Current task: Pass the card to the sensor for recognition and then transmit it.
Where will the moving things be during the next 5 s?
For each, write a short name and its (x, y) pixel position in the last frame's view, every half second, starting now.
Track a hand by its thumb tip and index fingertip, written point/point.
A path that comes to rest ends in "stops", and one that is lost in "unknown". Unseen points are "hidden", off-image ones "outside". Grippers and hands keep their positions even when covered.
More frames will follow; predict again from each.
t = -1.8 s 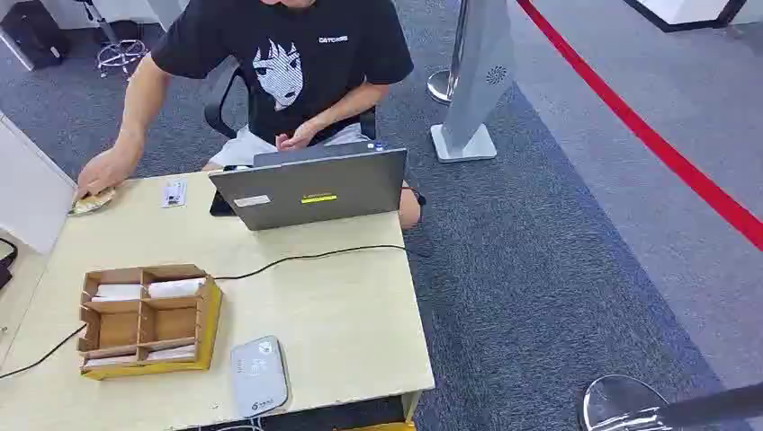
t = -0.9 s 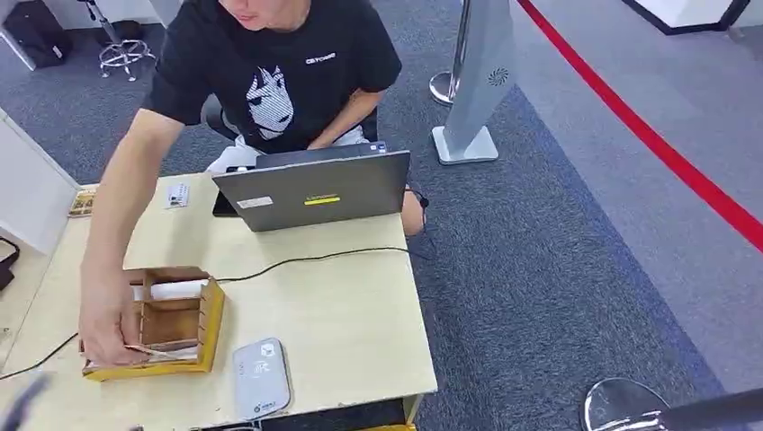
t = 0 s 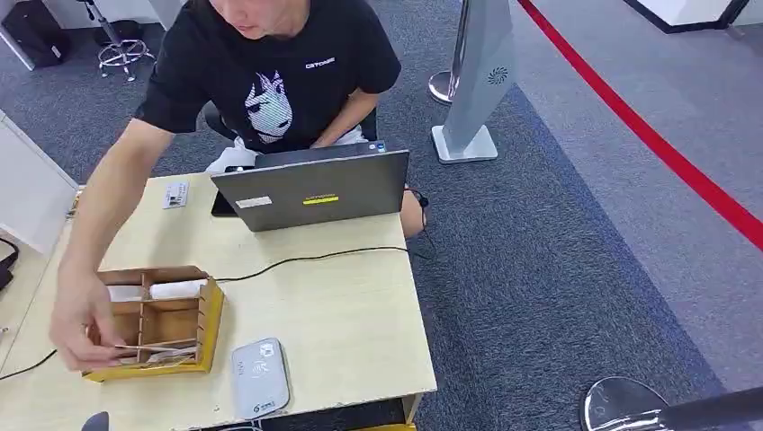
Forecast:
white ID card: (174, 194) (174, 194) (148, 186) (122, 178) (54, 267) hidden hidden (64, 302) (135, 328) (190, 355) (205, 368)
yellow printed card: (138, 349) (111, 362) (108, 365) stops
human hand on the left: (122, 344)/(126, 354) (83, 382)/(63, 386) (98, 282)/(82, 286) (112, 181)/(101, 187) (59, 249)/(47, 252) (36, 297)/(23, 296) (80, 247)/(70, 251) (188, 169)/(184, 179) (323, 134)/(325, 148) (335, 138)/(337, 154) (336, 139)/(337, 155)
human hand on the right: (310, 150)/(300, 156) (310, 149)/(300, 156) (308, 148)/(299, 155) (307, 148)/(298, 154) (307, 148)/(298, 154) (313, 149)/(304, 156) (309, 148)/(300, 154) (298, 139)/(288, 149) (290, 124)/(269, 138) stops
left robot hand: (103, 414)/(24, 429) (17, 405)/(0, 417) outside outside (21, 376)/(17, 292) (42, 337)/(53, 268) (52, 318)/(61, 276) (62, 312)/(64, 294) (132, 337)/(135, 321) (188, 362)/(194, 347) (204, 374)/(211, 361)
right robot hand: outside outside outside (483, 429)/(496, 414) (483, 429)/(494, 420) outside outside (492, 426)/(510, 407) (501, 415)/(527, 393) (499, 406)/(527, 386) (492, 398)/(521, 376)

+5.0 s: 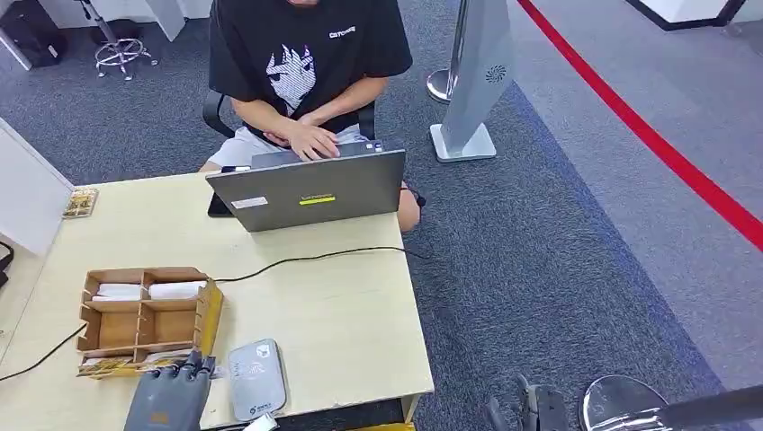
white ID card: (205, 368) (213, 370) (176, 339) (139, 307) (101, 275) (67, 282) (67, 279) (67, 279) (73, 236) (79, 201) (79, 201)
human hand on the left: (336, 139)/(337, 155) (330, 143)/(331, 155) (324, 140)/(325, 151) (318, 137)/(319, 148) (311, 133)/(312, 144) (51, 265)/(78, 276) (70, 268)/(79, 269) (70, 268)/(79, 269) (149, 208)/(150, 213) (220, 157)/(216, 167) (266, 147)/(266, 161)
human hand on the right: (291, 125)/(266, 136) (291, 124)/(266, 136) (290, 124)/(267, 136) (290, 124)/(268, 137) (290, 124)/(269, 137) (285, 141)/(275, 136) (290, 143)/(280, 138) (290, 143)/(280, 139) (292, 145)/(282, 142) (295, 145)/(284, 144) (297, 139)/(284, 144)
left robot hand: (204, 374)/(211, 361) (212, 376)/(221, 363) (174, 346)/(180, 332) (136, 316)/(139, 300) (98, 286)/(99, 269) (63, 290)/(64, 274) (61, 288)/(62, 271) (61, 288)/(62, 271) (109, 324)/(127, 279) (147, 355)/(178, 288) (145, 367)/(172, 305)
right robot hand: (492, 398)/(521, 376) (486, 395)/(511, 369) (483, 398)/(508, 372) (479, 401)/(505, 375) (476, 404)/(502, 377) (475, 412)/(501, 387) (475, 416)/(500, 389) (475, 416)/(500, 391) (496, 423)/(517, 396) (512, 427)/(532, 399) (511, 421)/(532, 392)

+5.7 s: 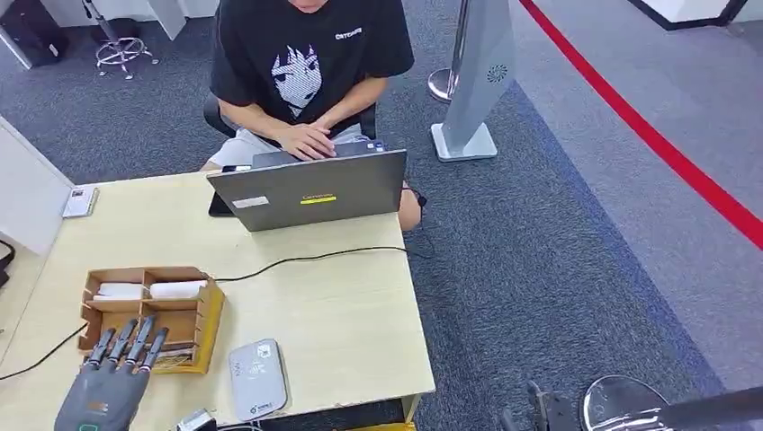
left robot hand: (141, 383)/(165, 330) (128, 393)/(124, 321) (132, 403)/(120, 324) (142, 409)/(134, 331) (130, 398)/(121, 322) (131, 393)/(127, 318) (142, 388)/(142, 314) (155, 381)/(157, 310) (165, 375)/(169, 311) (166, 368)/(169, 339) (168, 362)/(172, 346)
right robot hand: (509, 413)/(532, 383) (495, 400)/(522, 376) (493, 405)/(520, 382) (494, 407)/(520, 383) (484, 396)/(512, 371) (480, 392)/(507, 367) (478, 392)/(505, 367) stops

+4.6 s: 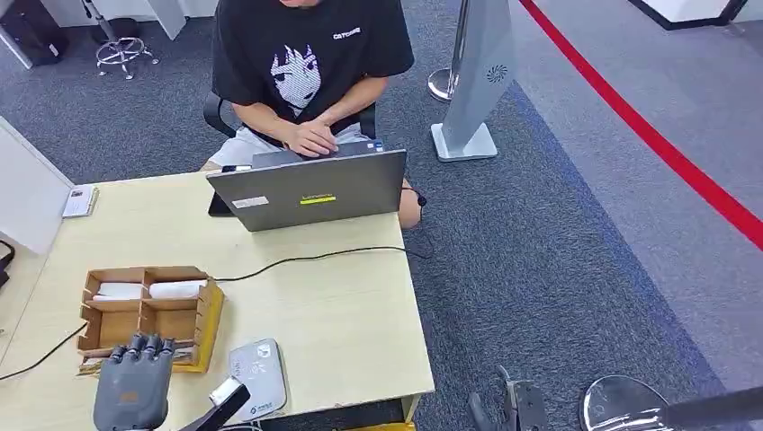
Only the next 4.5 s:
white ID card: (79, 201) (79, 201) (79, 201) (79, 201) (79, 201) (79, 201) (79, 201) (79, 201) (103, 202) (143, 202)
yellow printed card: (168, 360) (170, 352) (170, 352) (169, 348) (108, 255) (98, 248) (101, 228) (104, 209) (106, 202) (109, 202)
human hand on the left: (334, 138)/(337, 150) (327, 130)/(330, 139) (248, 120)/(248, 132) (250, 125)/(247, 139) (198, 143)/(194, 166) (98, 199)/(101, 242) (101, 189)/(95, 218) (104, 180)/(89, 195) (119, 179)/(99, 191) (143, 183)/(118, 201)
human hand on the right: (300, 130)/(286, 145) (299, 130)/(284, 144) (288, 143)/(281, 142) (287, 143)/(281, 142) (287, 143)/(283, 142) (292, 146)/(285, 145) stops
left robot hand: (166, 367)/(169, 344) (168, 361)/(173, 346) (168, 361)/(173, 346) (166, 356)/(169, 342) (104, 267)/(106, 252) (94, 260)/(97, 246) (94, 274)/(77, 236) (94, 288)/(57, 225) outside outside
right robot hand: (475, 394)/(501, 368) (475, 394)/(501, 368) (475, 394)/(501, 368) (475, 395)/(501, 368) (469, 411)/(494, 385) (470, 417)/(495, 392) (471, 418)/(496, 393) (473, 420)/(497, 395) outside outside

